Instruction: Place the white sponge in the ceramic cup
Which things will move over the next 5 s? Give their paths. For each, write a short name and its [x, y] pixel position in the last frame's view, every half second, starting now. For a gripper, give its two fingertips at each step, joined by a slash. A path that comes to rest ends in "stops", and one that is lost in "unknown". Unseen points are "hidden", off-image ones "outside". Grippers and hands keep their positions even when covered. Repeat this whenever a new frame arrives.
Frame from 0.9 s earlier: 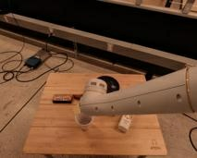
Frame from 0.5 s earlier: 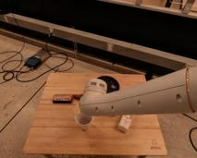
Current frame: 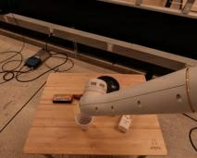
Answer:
robot's right gripper: [76, 113]/[98, 105] [76, 113]/[98, 105] [76, 113]/[98, 105] [76, 113]/[98, 105] [80, 110]/[102, 103] [95, 100]/[117, 94] [105, 100]/[126, 96] [107, 107]/[126, 101] [107, 116]/[124, 105] [110, 112]/[126, 101] [108, 112]/[123, 101]

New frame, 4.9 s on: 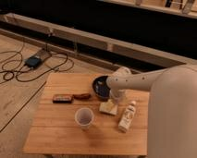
white sponge: [108, 109] [108, 109] [108, 109] [109, 108] [108, 108] [106, 107] [104, 106] [102, 106] [95, 108] [93, 112] [91, 115]
robot's right gripper: [109, 111]/[123, 101] [106, 113]/[120, 103] [105, 115]/[118, 105] [106, 113]/[115, 107] [109, 110]/[110, 109] [107, 111]/[108, 110] [106, 107]/[107, 106] [105, 106]/[105, 105] [98, 109]/[99, 108] [96, 113]/[96, 111] [94, 118]/[96, 114]

